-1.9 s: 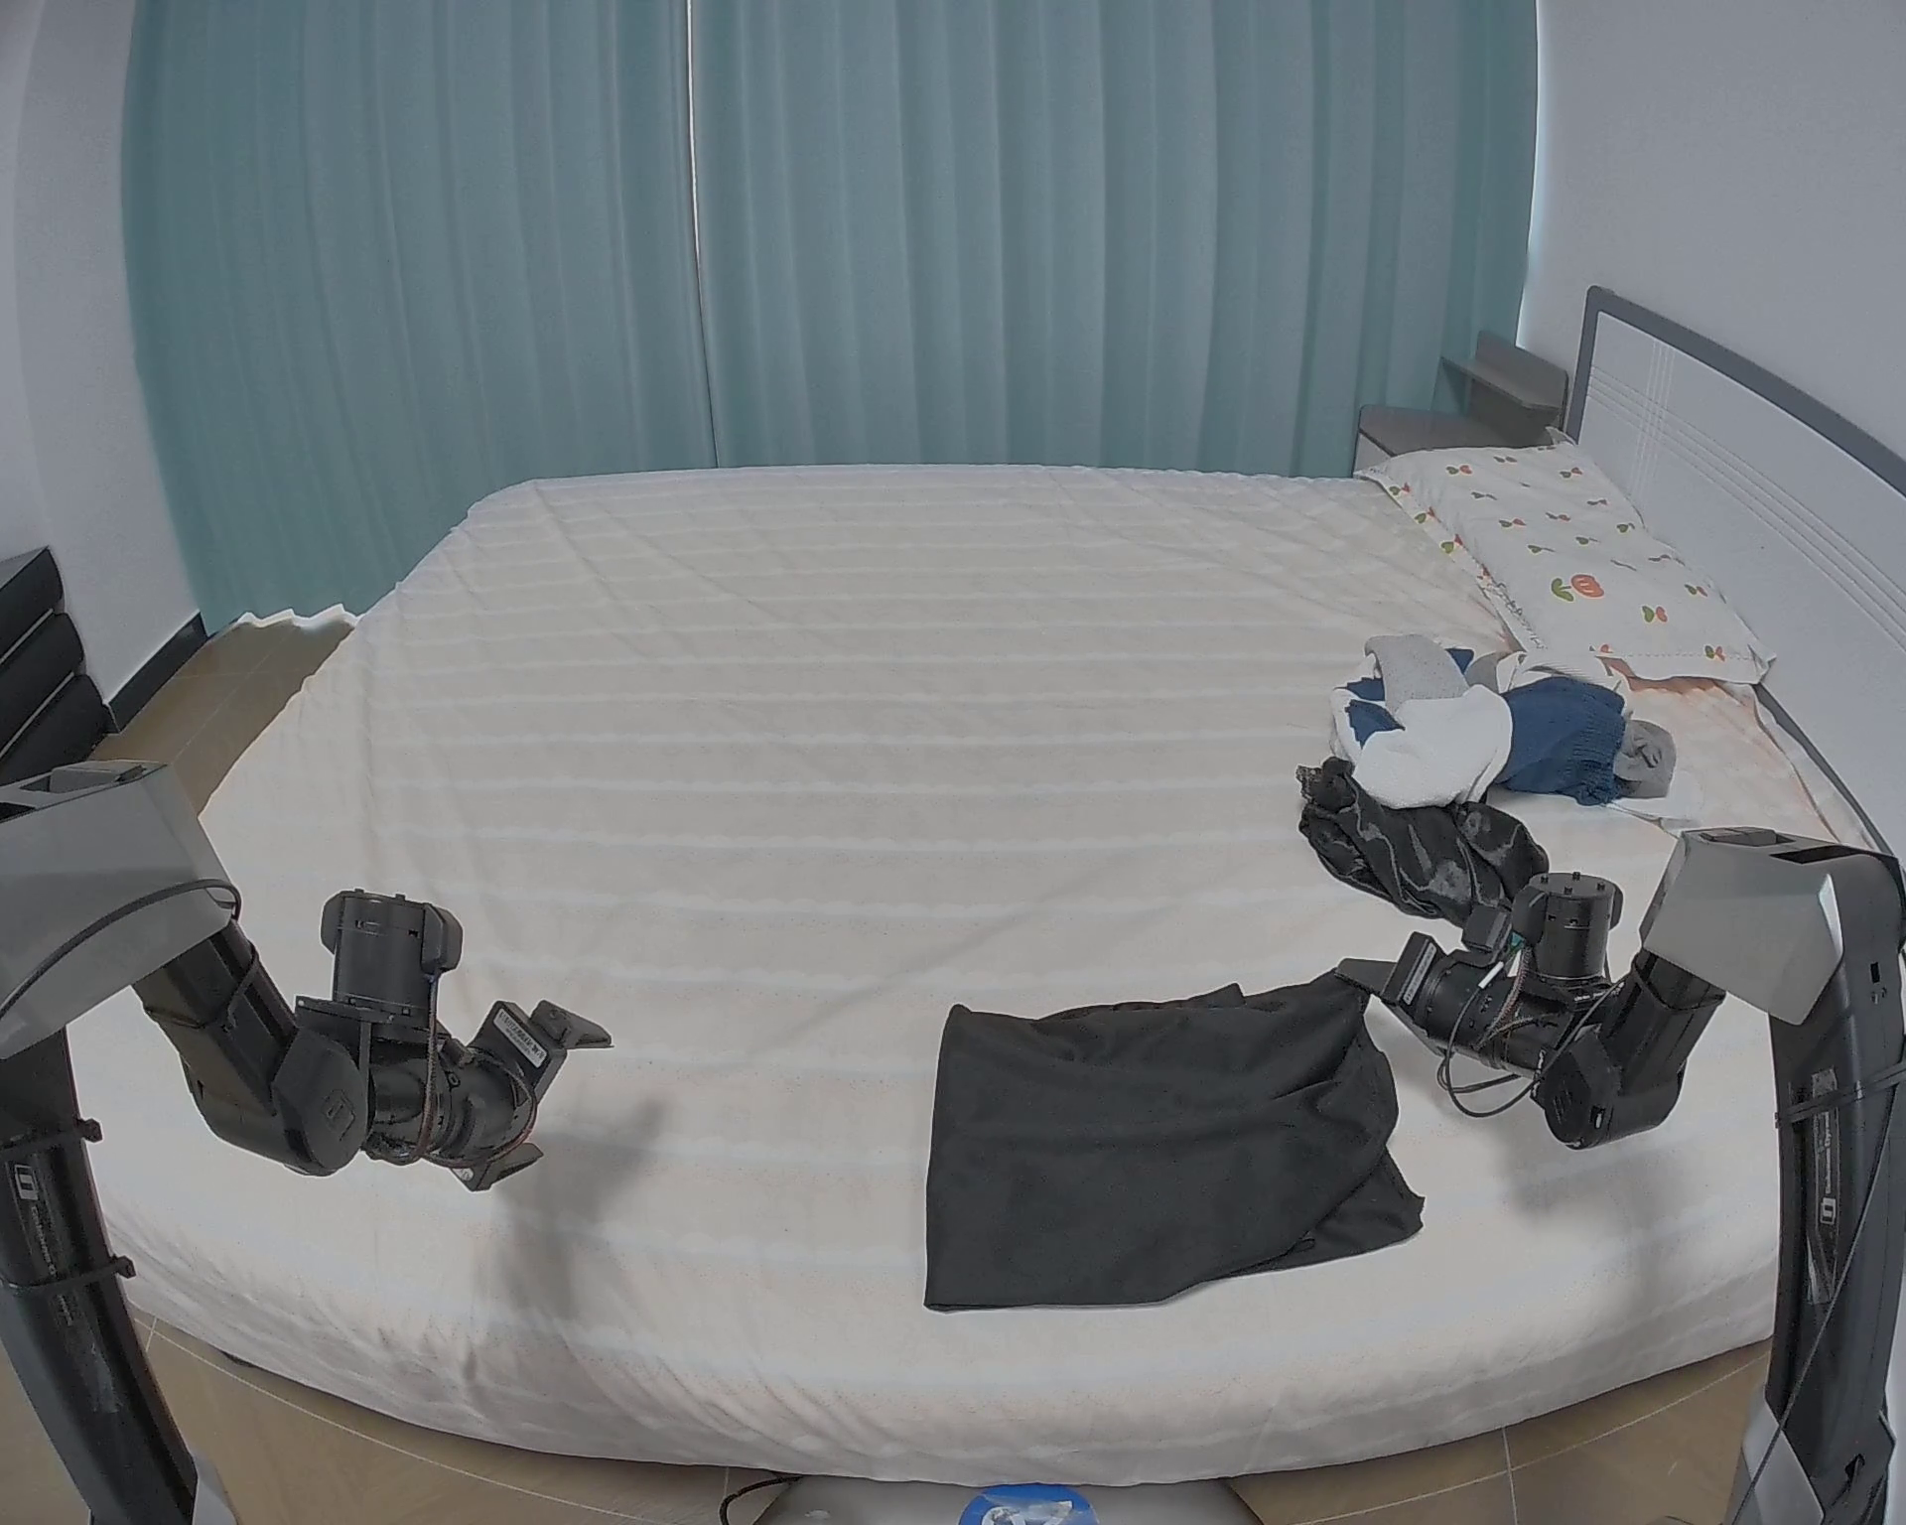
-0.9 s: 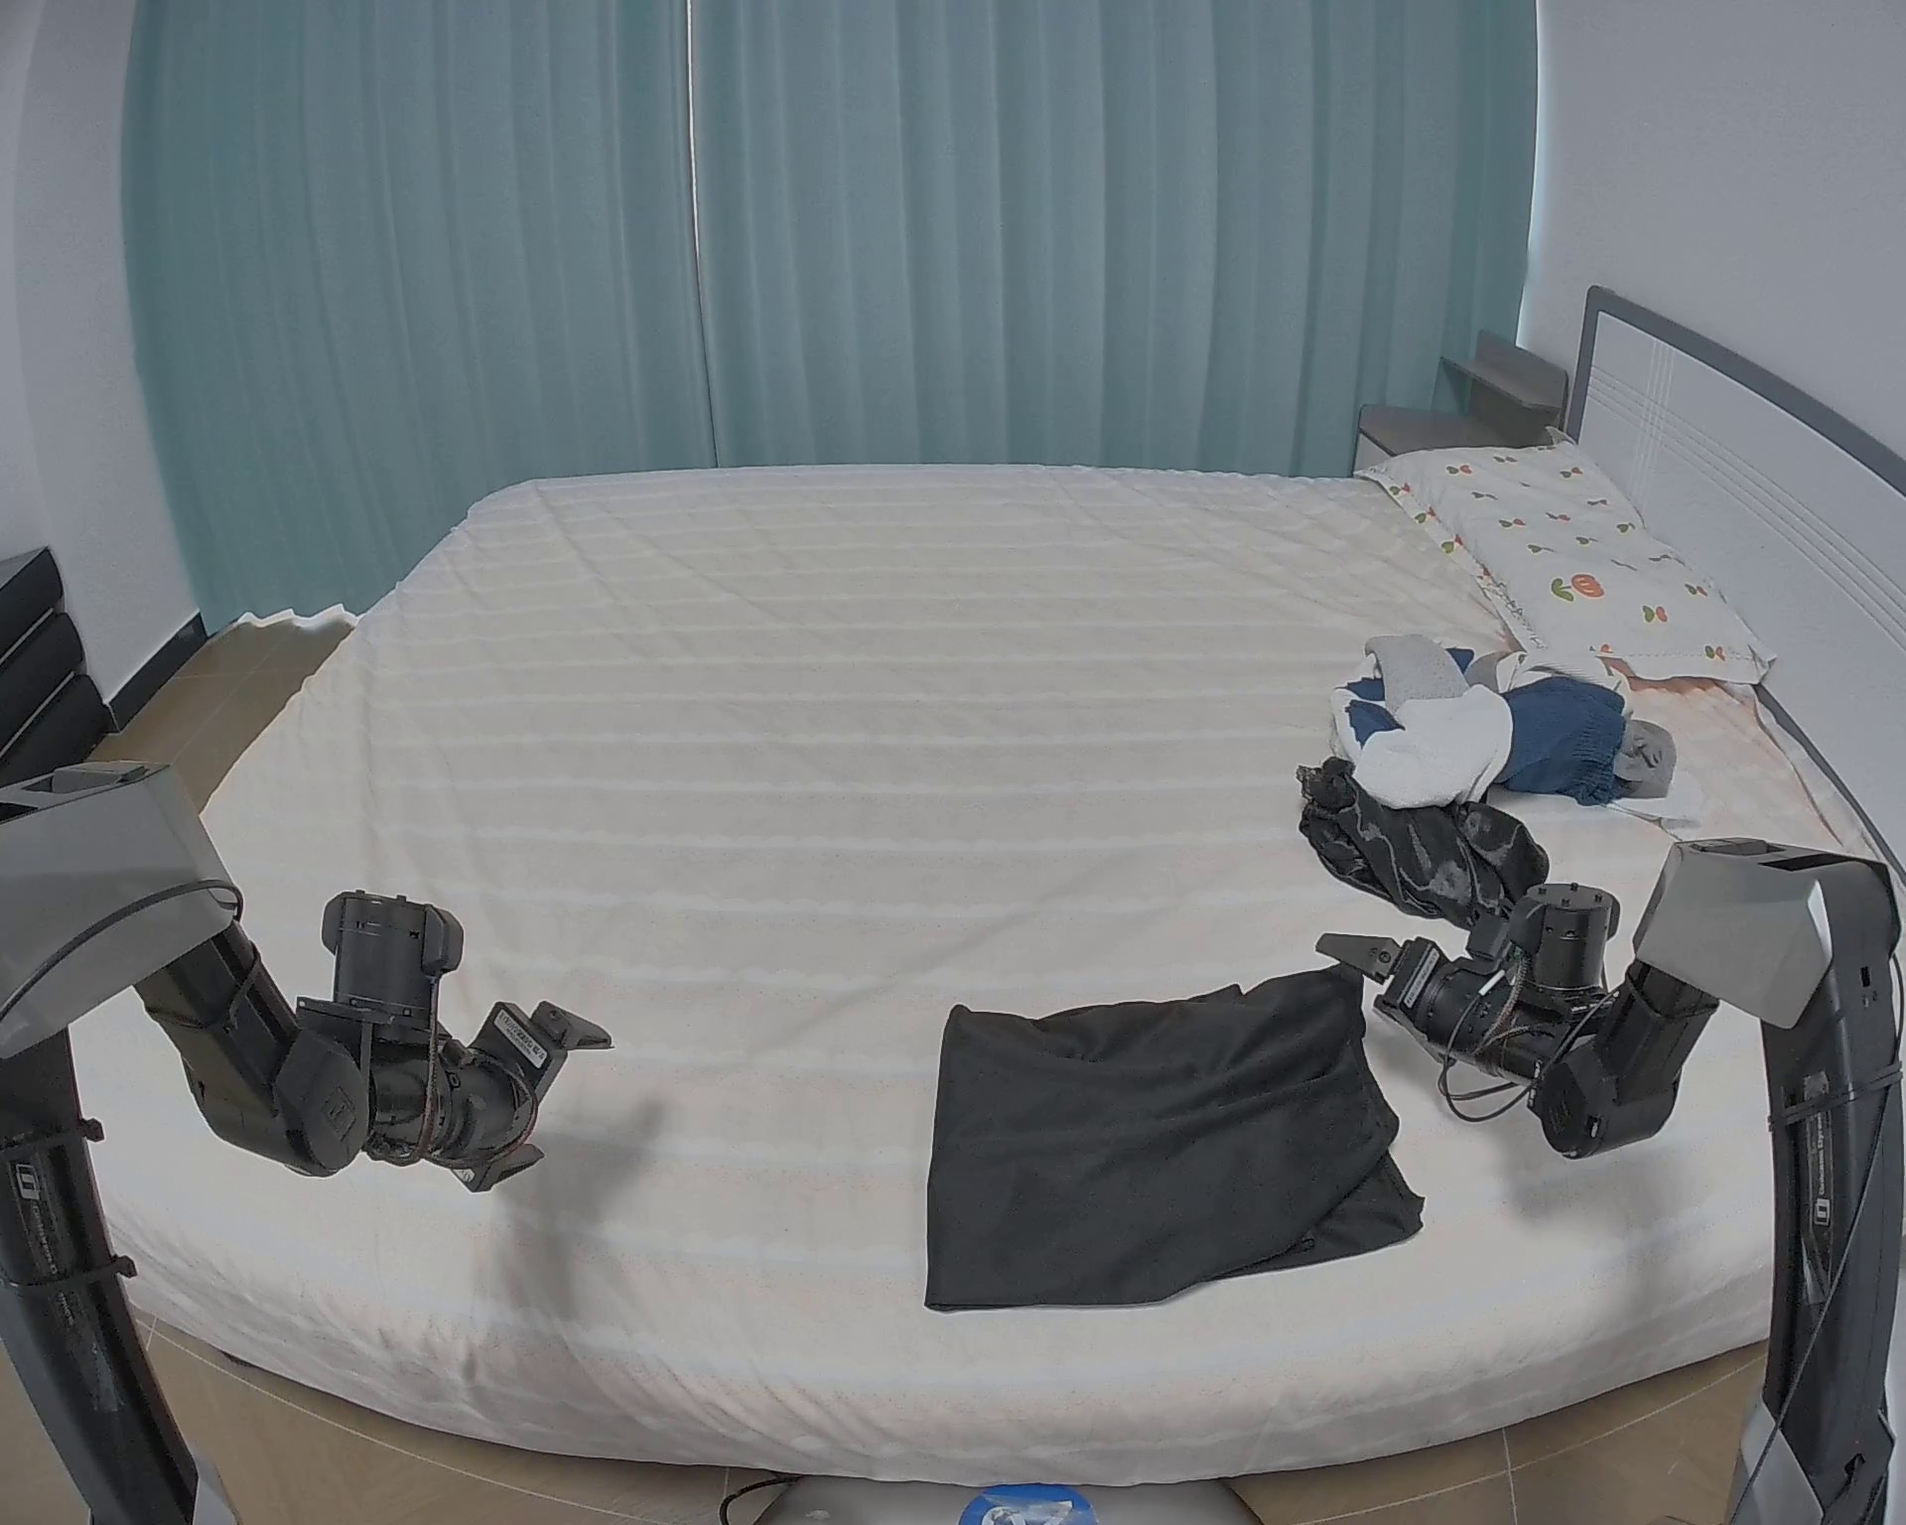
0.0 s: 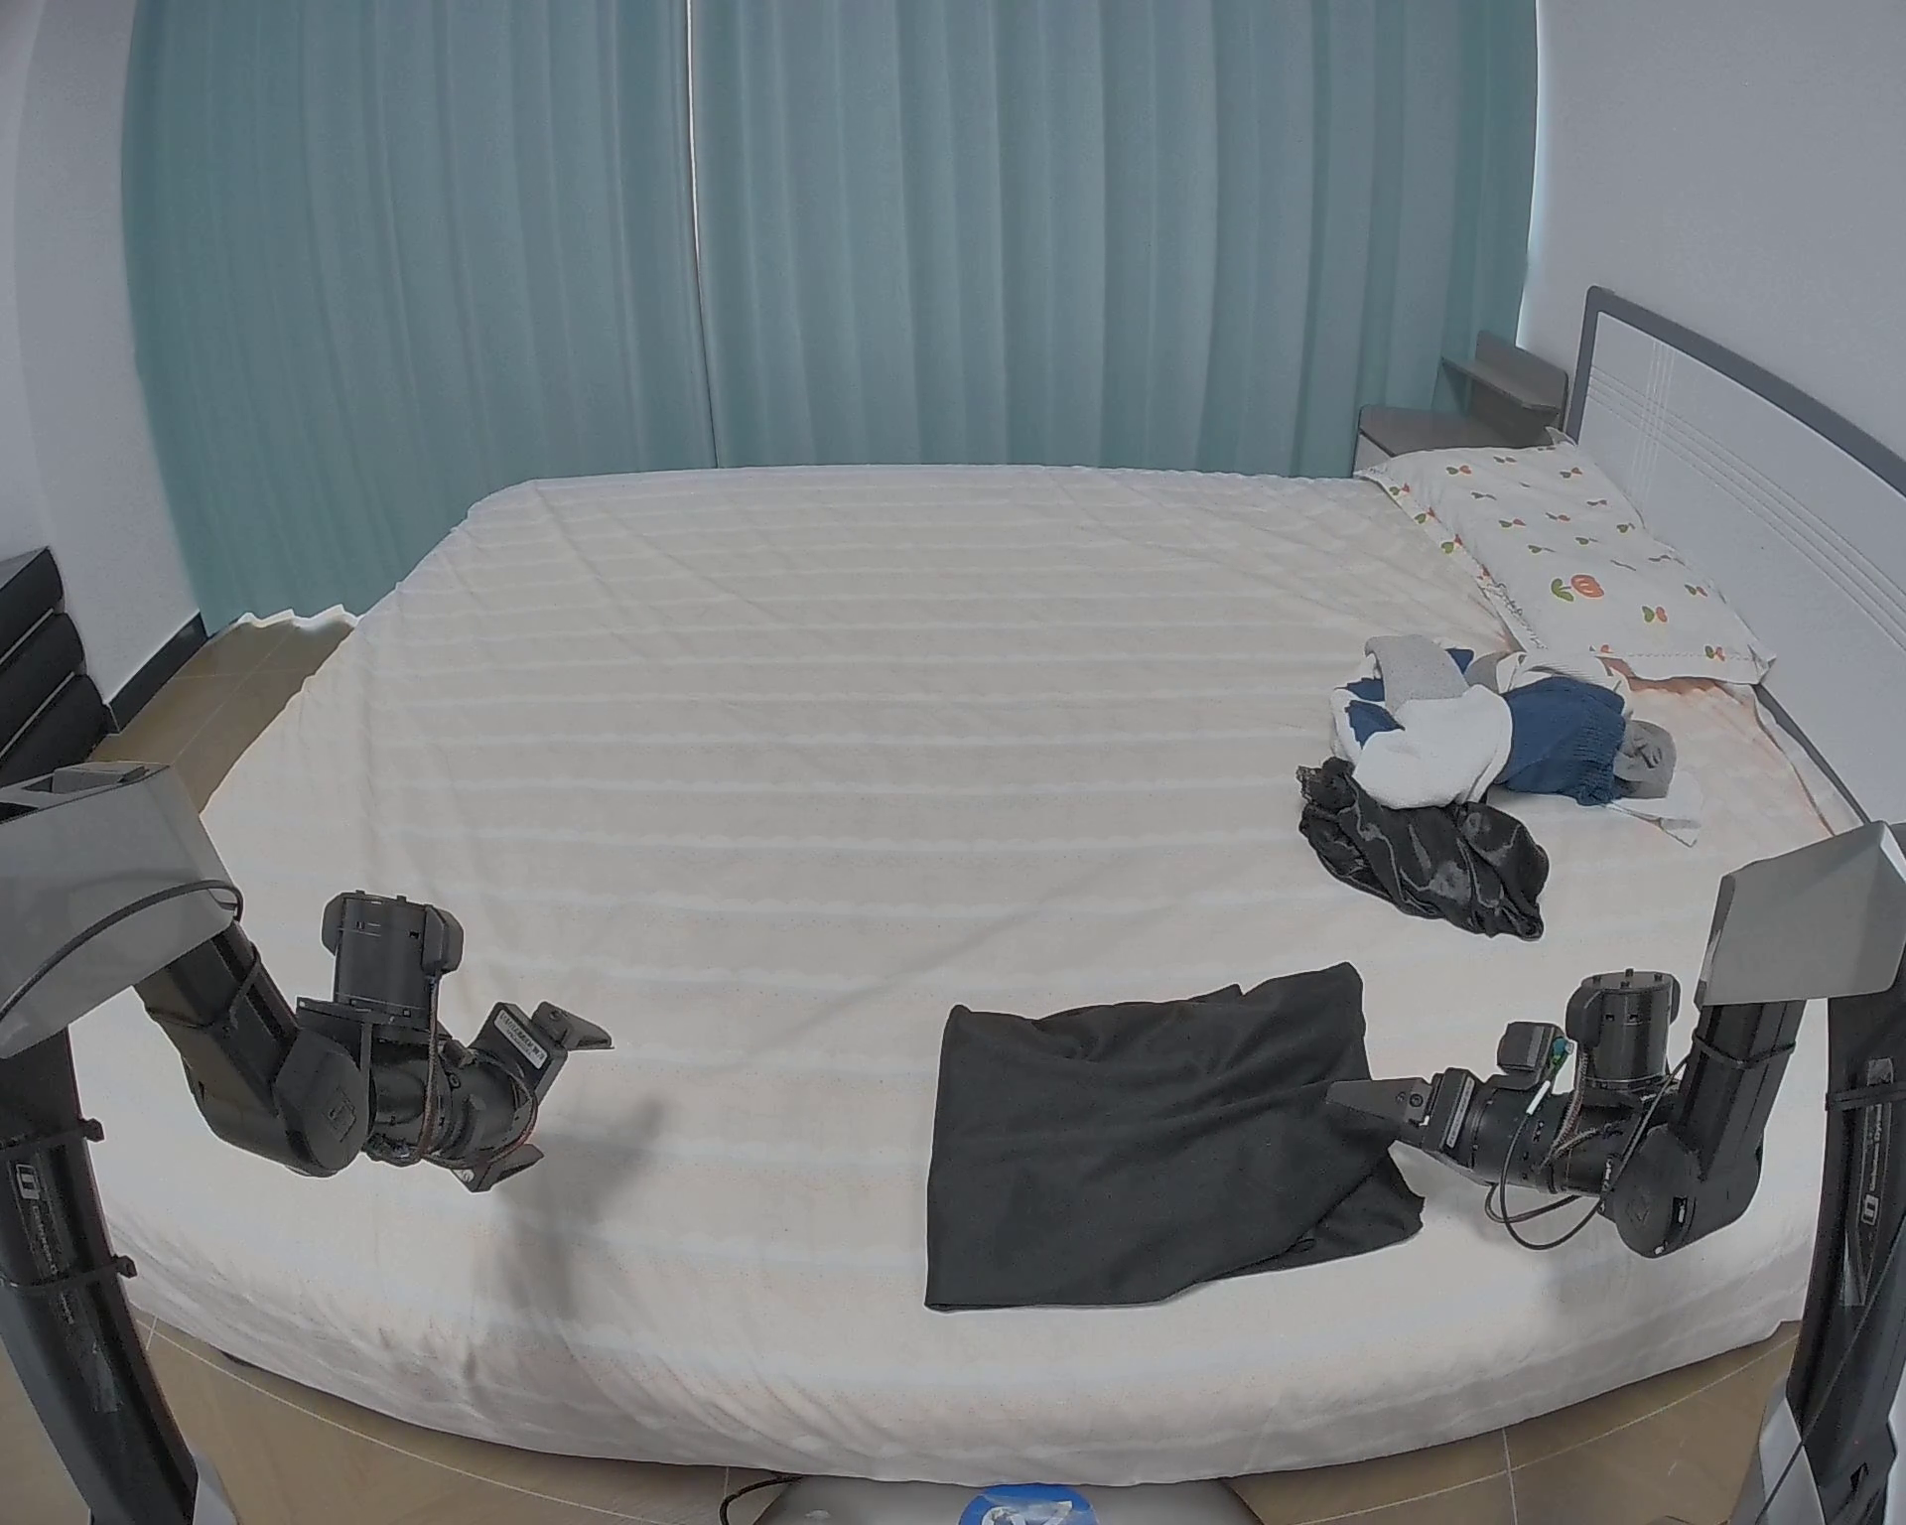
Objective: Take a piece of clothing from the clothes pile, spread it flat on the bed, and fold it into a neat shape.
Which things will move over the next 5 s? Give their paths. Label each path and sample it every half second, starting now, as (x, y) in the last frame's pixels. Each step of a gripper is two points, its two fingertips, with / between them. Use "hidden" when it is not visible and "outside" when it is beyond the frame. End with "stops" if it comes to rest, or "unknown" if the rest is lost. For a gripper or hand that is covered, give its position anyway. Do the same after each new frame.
black folded garment: (1158, 1144) (1158, 1144) (1162, 1144) (1173, 1147) (1164, 1147) (1166, 1158) (1173, 1191) stops
robot's right gripper: (1337, 1081)/(1400, 1119) (1347, 1106)/(1378, 1123) (1409, 1113)/(1412, 1116) (1441, 1149)/(1445, 1151) (1405, 1134)/(1466, 1155) (1370, 1011)/(1426, 1065) (1324, 1009)/(1377, 1051) (1361, 1013)/(1364, 1016) (1369, 1001)/(1373, 1004) (1373, 997)/(1383, 1008) (1377, 1033)/(1422, 1087)

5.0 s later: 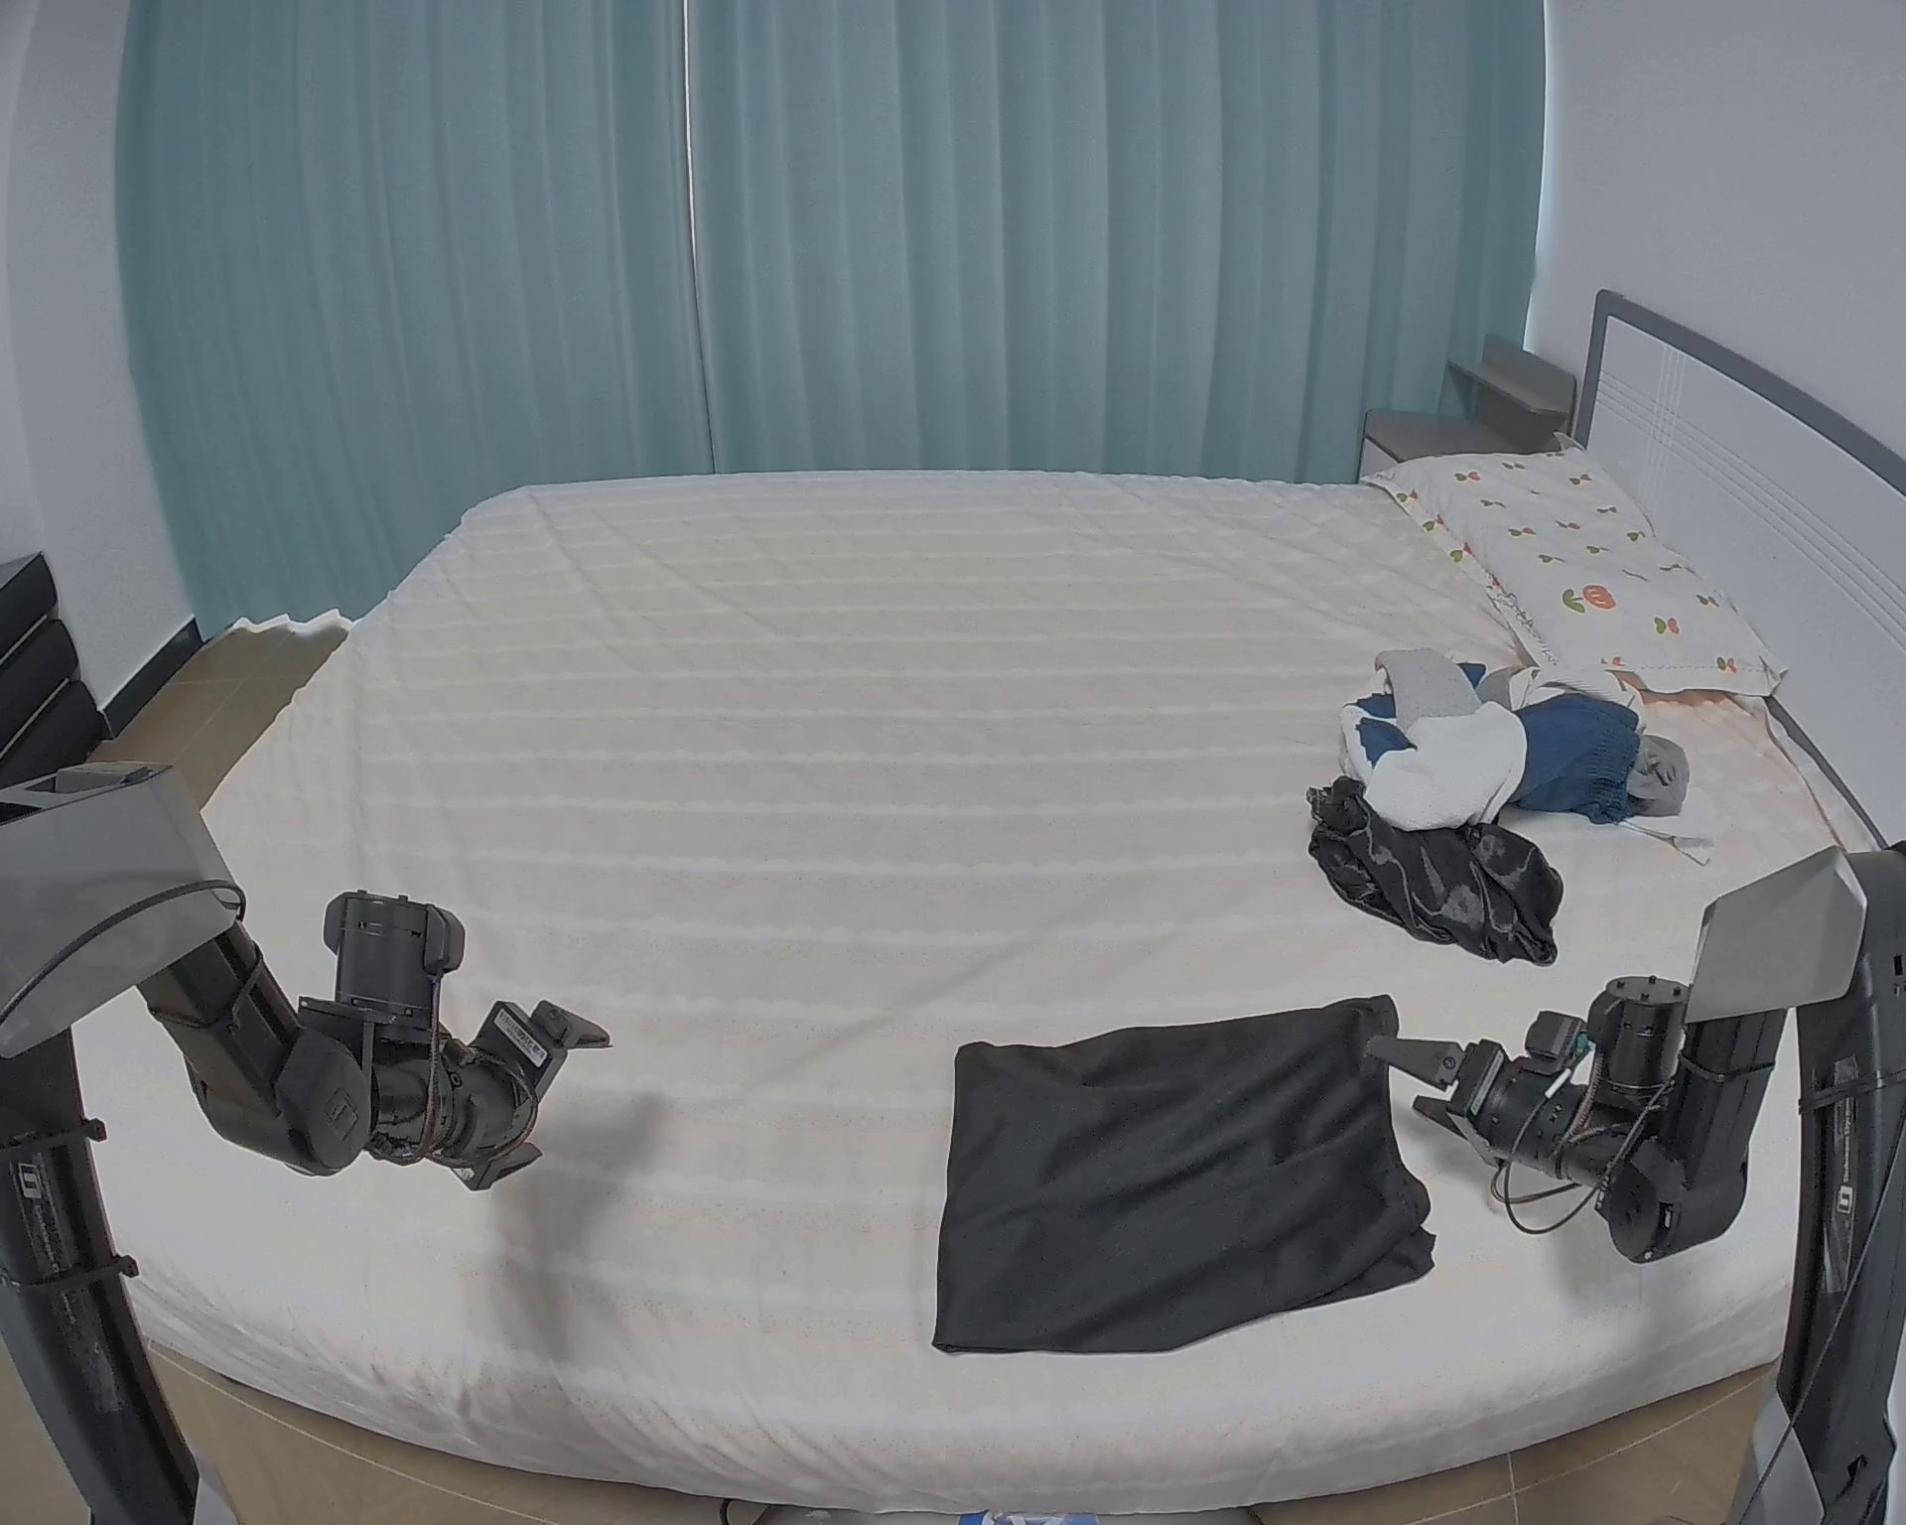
black folded garment: (1176, 1179) (1170, 1139) (1172, 1132) (1178, 1135) (1185, 1138) (1183, 1140) (1168, 1141) (1069, 1148) (955, 1157) (930, 1168) (929, 1171)
robot's left gripper: (540, 1146)/(607, 1039) (541, 1147)/(608, 1041) (541, 1146)/(607, 1040) (541, 1146)/(608, 1039) (541, 1145)/(608, 1038) (541, 1145)/(608, 1038) (542, 1143)/(608, 1036) (578, 1159)/(652, 1054) (622, 1153)/(707, 1058) (664, 1119)/(770, 1075) (706, 1158)/(811, 1122)
robot's right gripper: (1377, 1033)/(1422, 1087) (1374, 1112)/(1424, 1144) (1397, 1154)/(1400, 1156) (1434, 1169)/(1437, 1169) (1440, 1193)/(1444, 1193) (1428, 1200)/(1460, 1199) (1448, 1065)/(1482, 1122) (1451, 1039)/(1484, 1096) stops

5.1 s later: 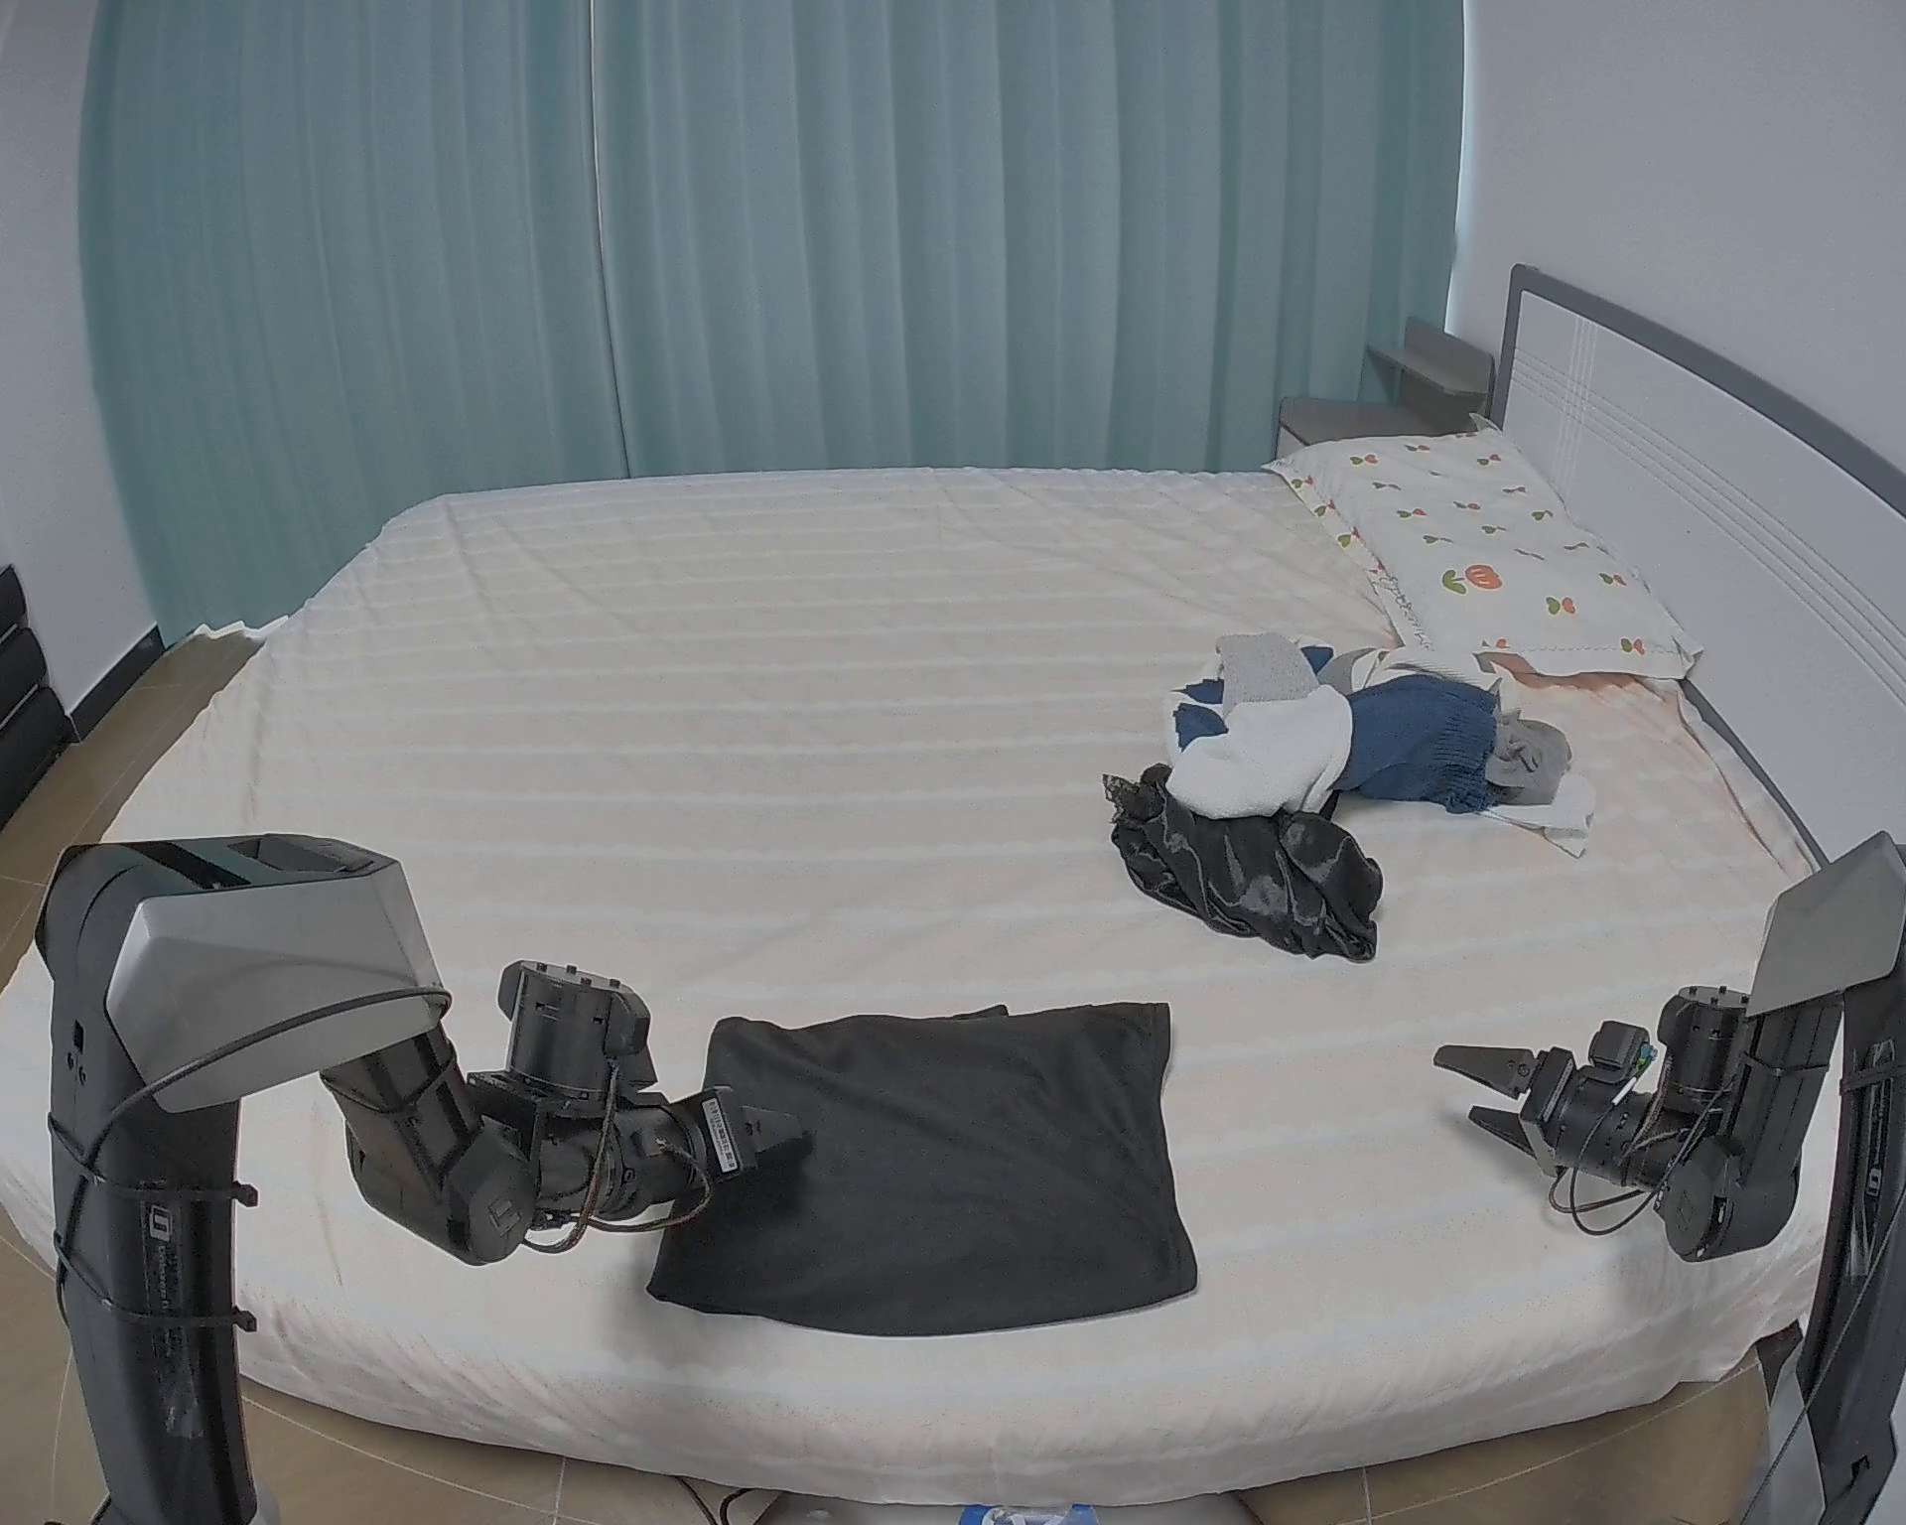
black folded garment: (929, 1171) (923, 1171) (917, 1171) (930, 1176) (939, 1184) (941, 1194) (952, 1218) stops
robot's left gripper: (718, 1153)/(798, 1125) (736, 1150)/(743, 1147) (727, 1147)/(734, 1143) (712, 1148)/(719, 1144) (707, 1155)/(714, 1151) (708, 1172)/(715, 1168) (705, 1212)/(740, 1194) (691, 1129)/(796, 1062) (752, 1096)/(786, 1075) (722, 1079)/(727, 1075) (703, 1077)/(709, 1073)
robot's right gripper: (1447, 1045)/(1479, 1101) (1445, 1049)/(1479, 1105) (1446, 1050)/(1479, 1106) (1445, 1051)/(1479, 1107) (1445, 1051)/(1479, 1107) (1445, 1051)/(1479, 1107) (1445, 1051)/(1479, 1107) (1374, 1067)/(1426, 1119) (1326, 1096)/(1385, 1143) (1319, 1096)/(1380, 1141) (1213, 1058)/(1288, 1094)

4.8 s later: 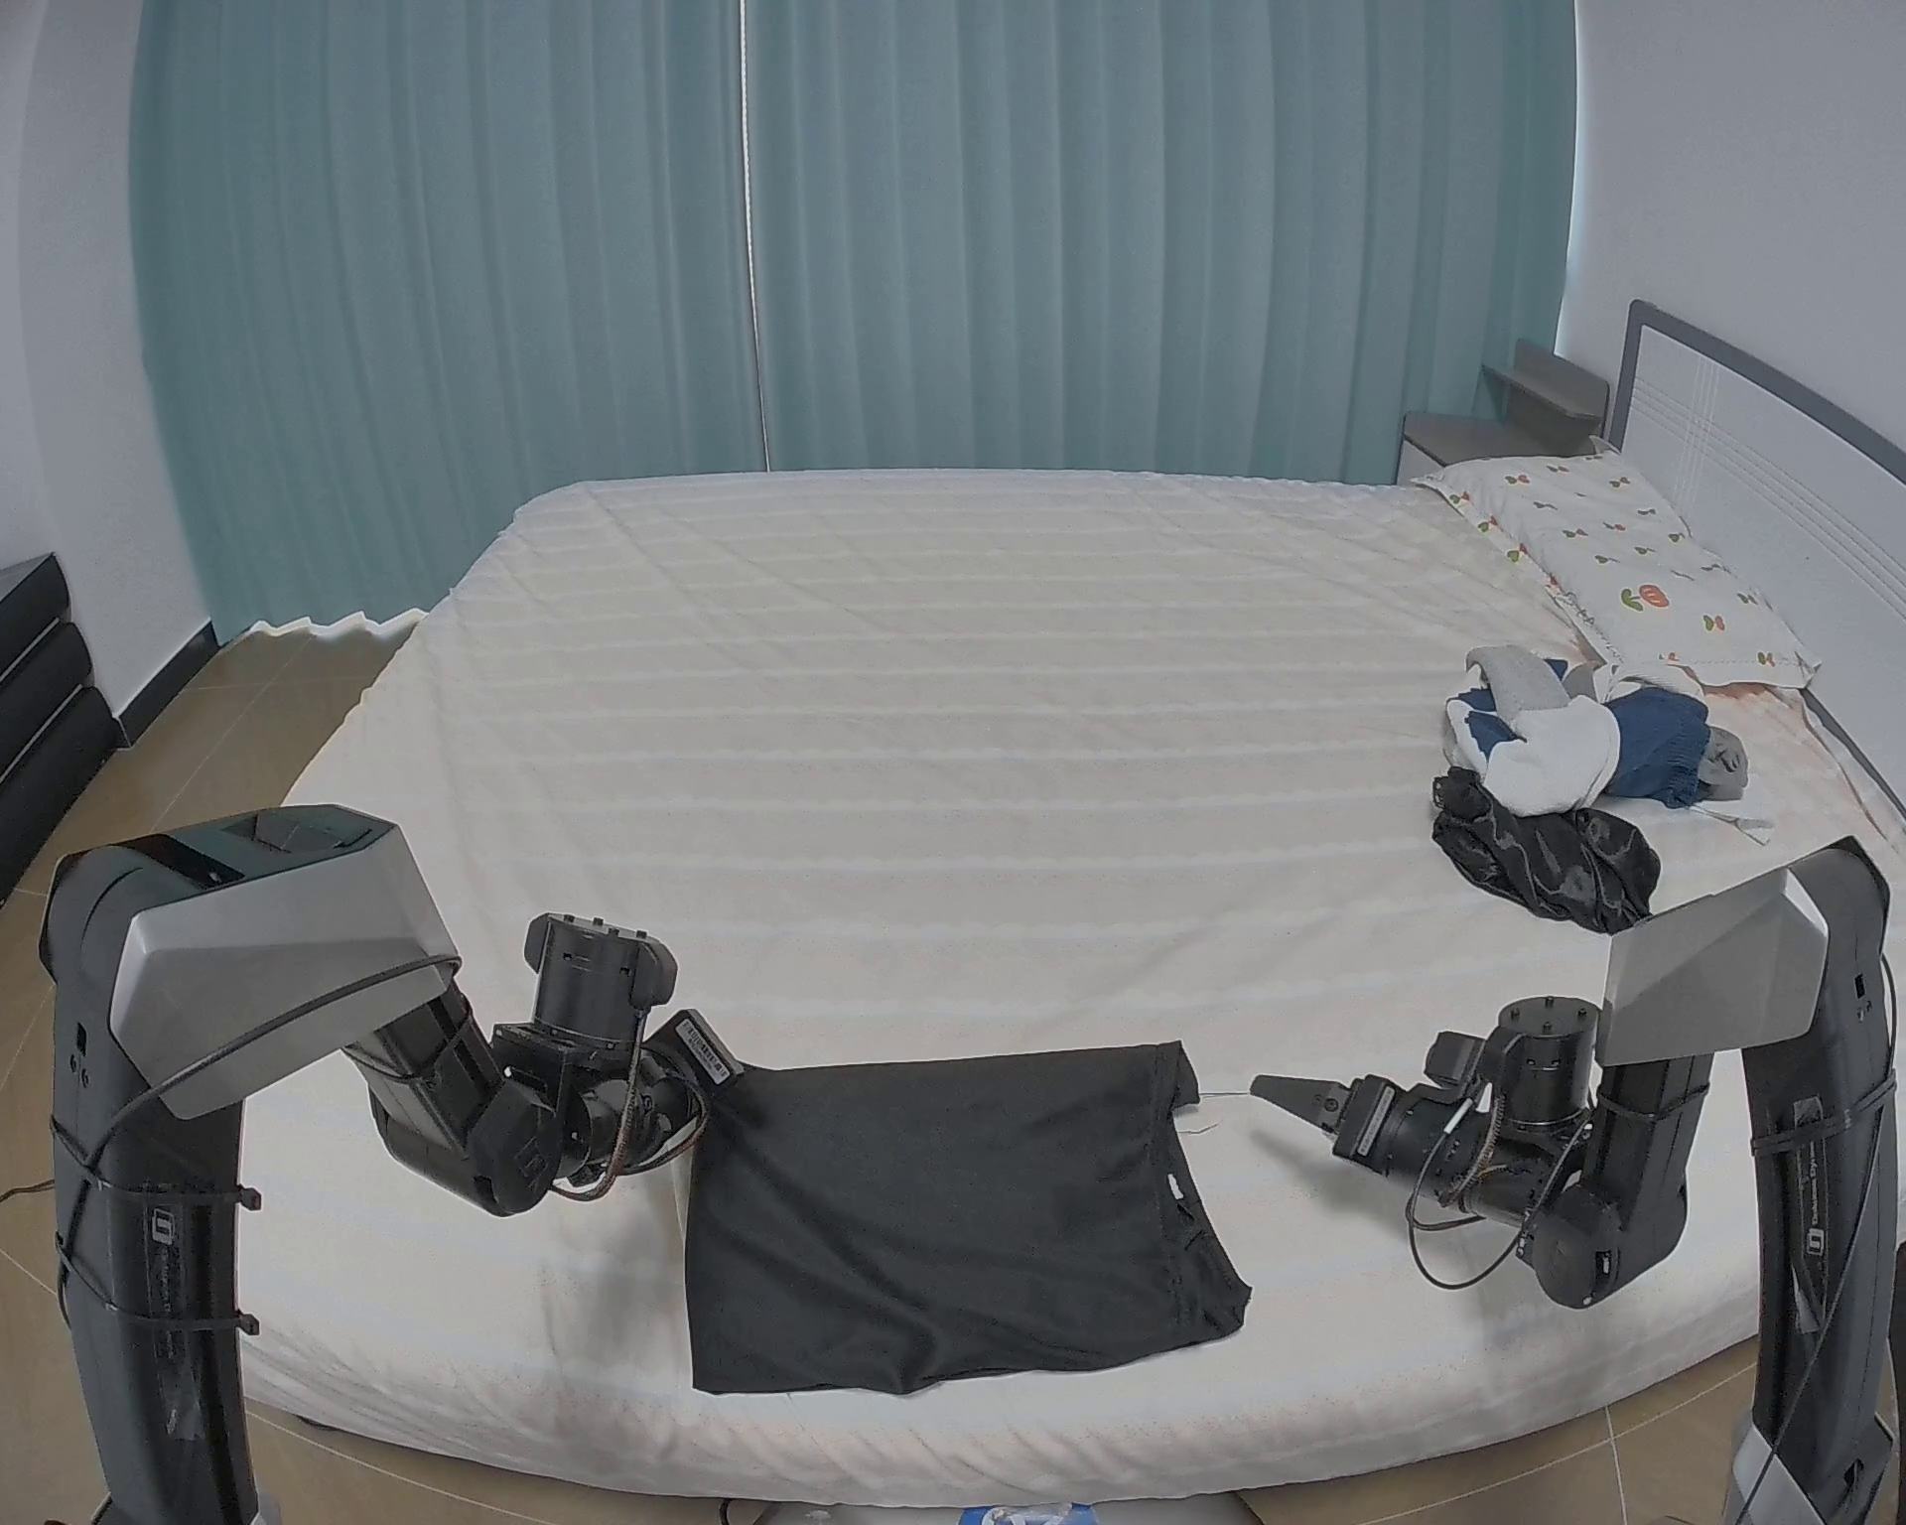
robot's left gripper: (706, 1077)/(711, 1073) (703, 1077)/(708, 1072) (704, 1079)/(709, 1074) (706, 1086)/(711, 1081) (663, 1127)/(755, 1042) (659, 1122)/(750, 1036) (659, 1121)/(750, 1035) (660, 1120)/(750, 1034) (660, 1120)/(750, 1034) (661, 1117)/(752, 1032) (689, 1105)/(786, 1022)
robot's right gripper: (1262, 1073)/(1332, 1112) (1140, 1025)/(1221, 1062) (1149, 1011)/(1154, 1013) (1152, 980)/(1168, 987) (1141, 998)/(1228, 1034) (1129, 1203)/(1215, 1195) (1118, 1290)/(1201, 1259) (1153, 1279)/(1167, 1273) (1199, 1278)/(1204, 1277) (1206, 1276)/(1220, 1271) (1167, 1232)/(1245, 1217)

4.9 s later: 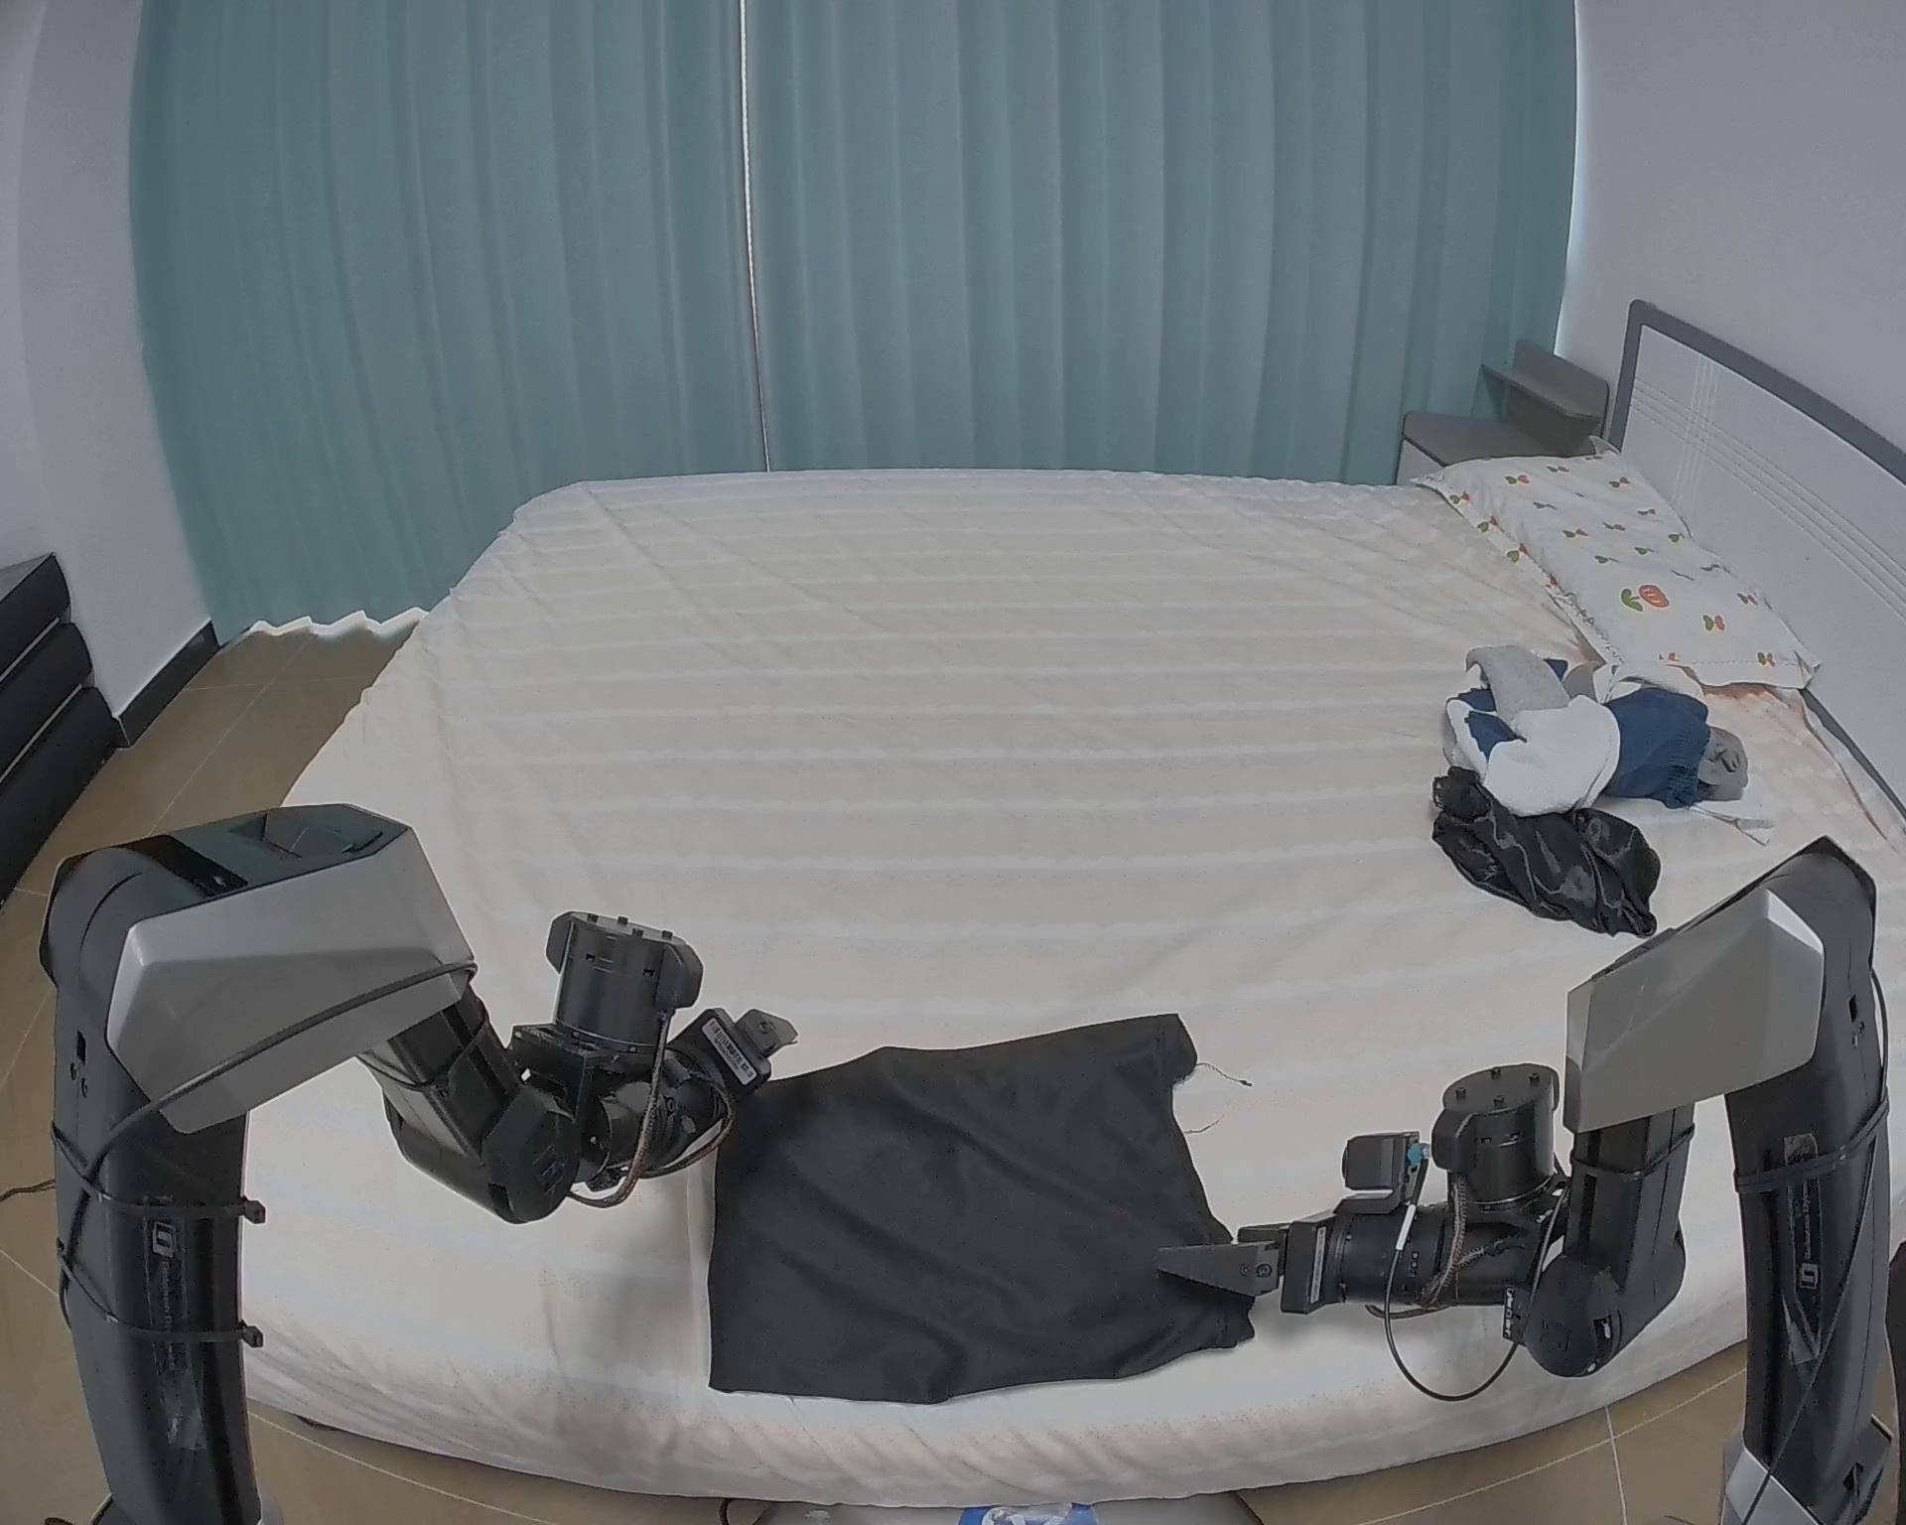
robot's left gripper: (690, 1113)/(786, 1031) (683, 1072)/(783, 989) (712, 1116)/(815, 1050) (728, 1097)/(734, 1093) (709, 1099)/(719, 1093) (667, 1125)/(766, 1048) (660, 1118)/(757, 1038) (659, 1117)/(755, 1037) (648, 1107)/(743, 1026) (549, 1010)/(651, 916) (268, 940)/(371, 838)
robot's right gripper: (1165, 1244)/(1244, 1224) (1174, 1217)/(1252, 1207) (1178, 1196)/(1254, 1192) (1187, 1186)/(1261, 1184) (1188, 1141)/(1262, 1153) (1139, 1028)/(1222, 1058) (1134, 1002)/(1149, 1008) (1151, 963)/(1156, 965) (1144, 941)/(1228, 986) (1326, 930)/(1403, 989) (1550, 909)/(1628, 942)

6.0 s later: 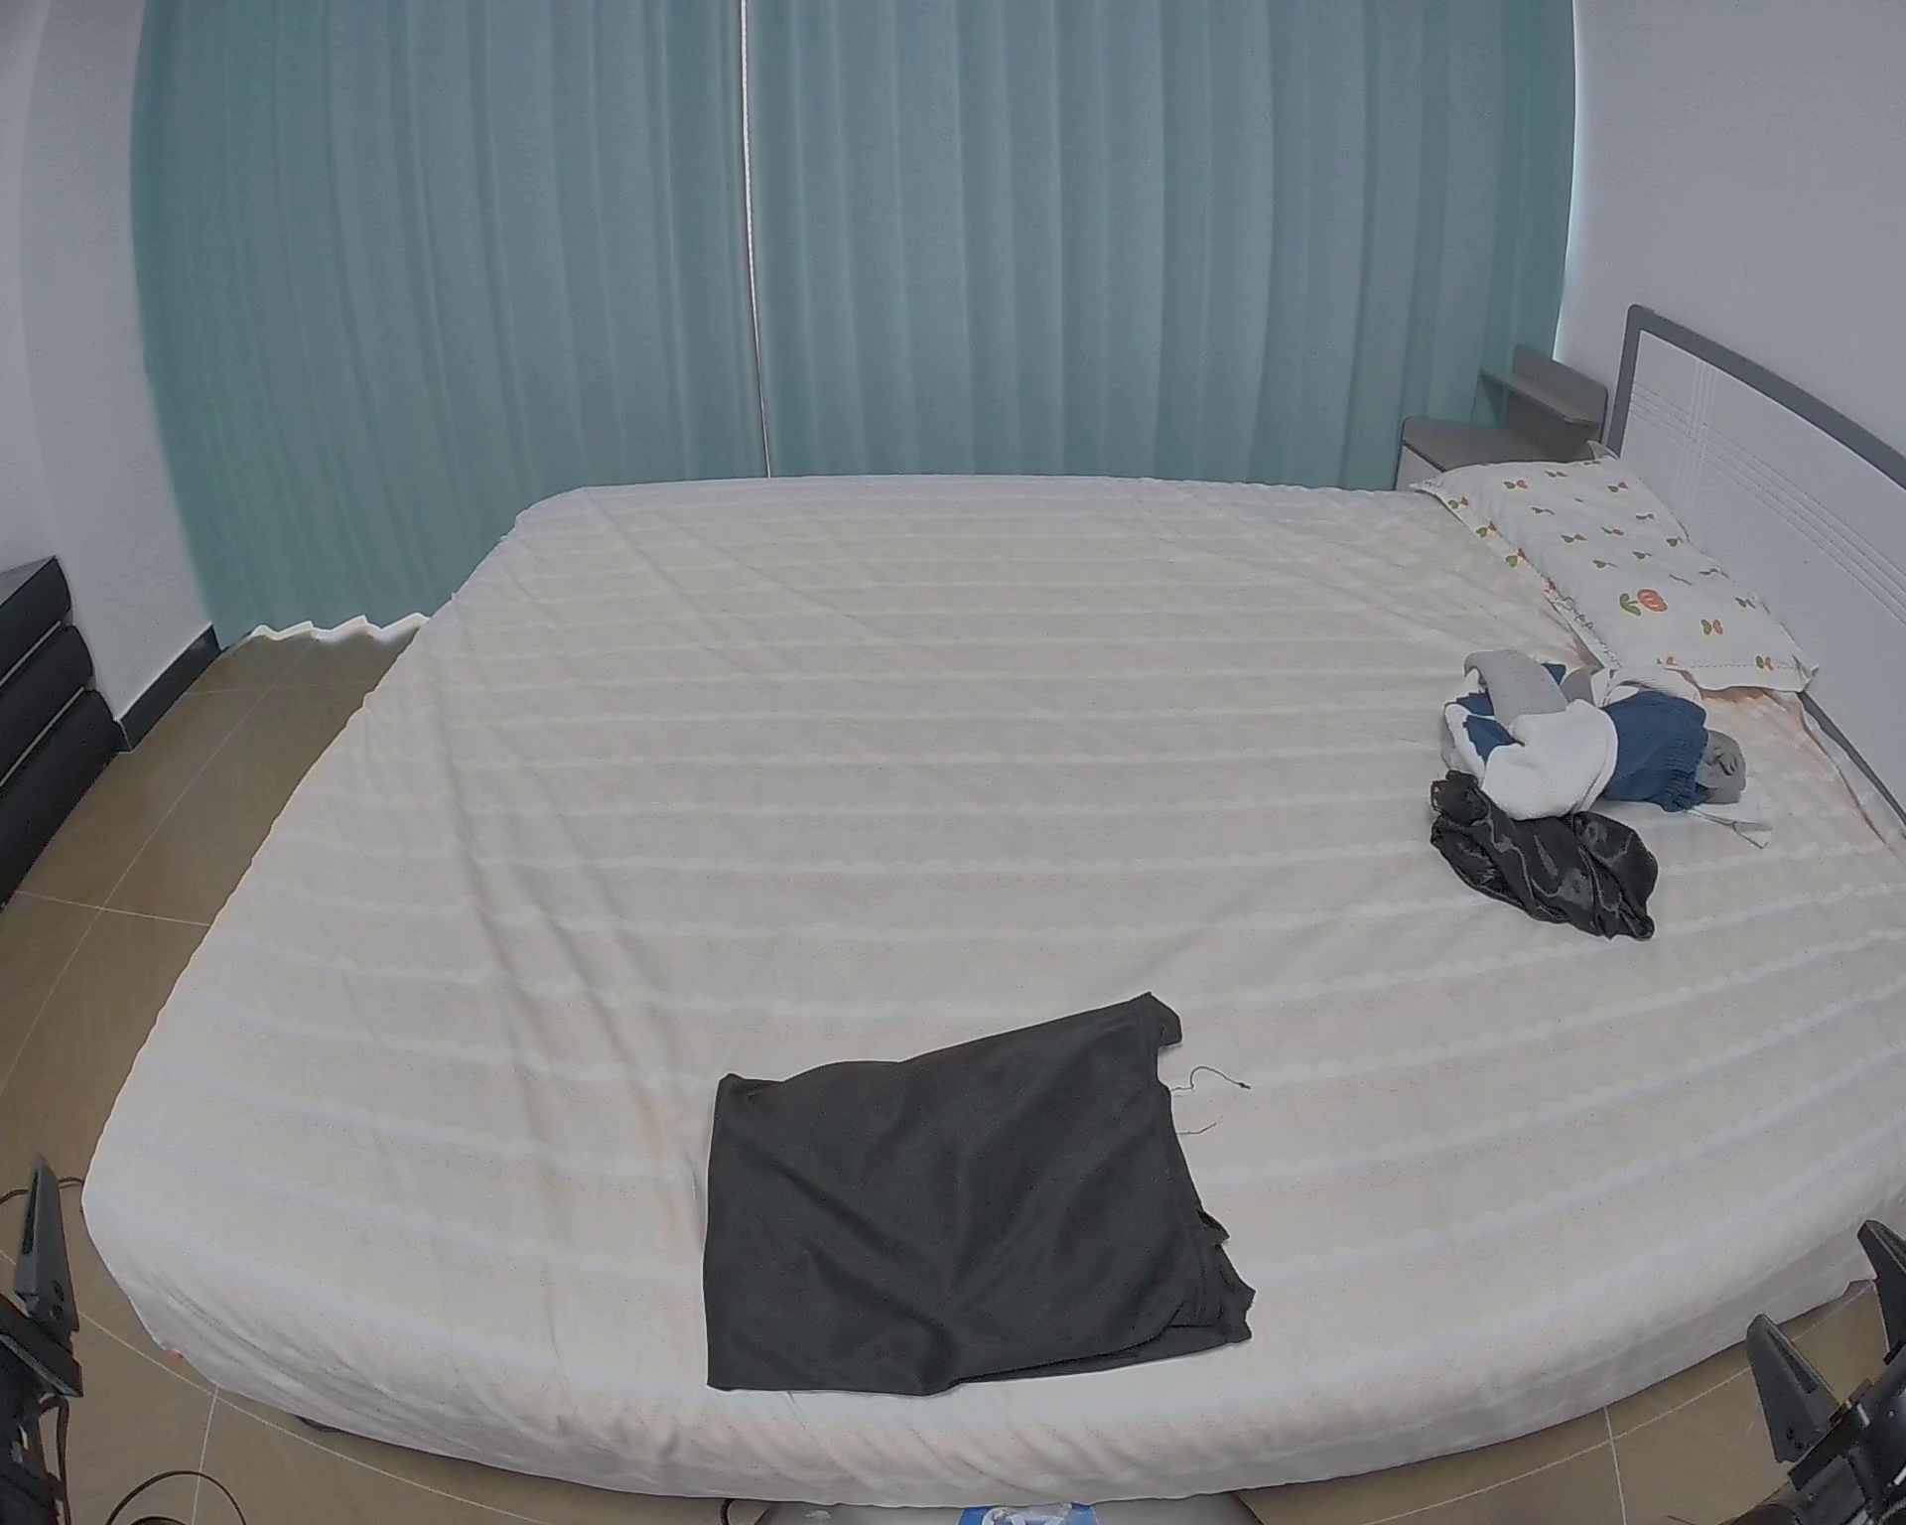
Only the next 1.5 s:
robot's left gripper: outside/(43, 1161) outside/(38, 1204) (9, 1243)/(134, 1275) (90, 1275)/(227, 1345)
robot's right gripper: (1766, 1310)/(1867, 1223) (1792, 1288)/(1904, 1184) (1785, 1296)/(1898, 1190) (1785, 1292)/(1887, 1212)

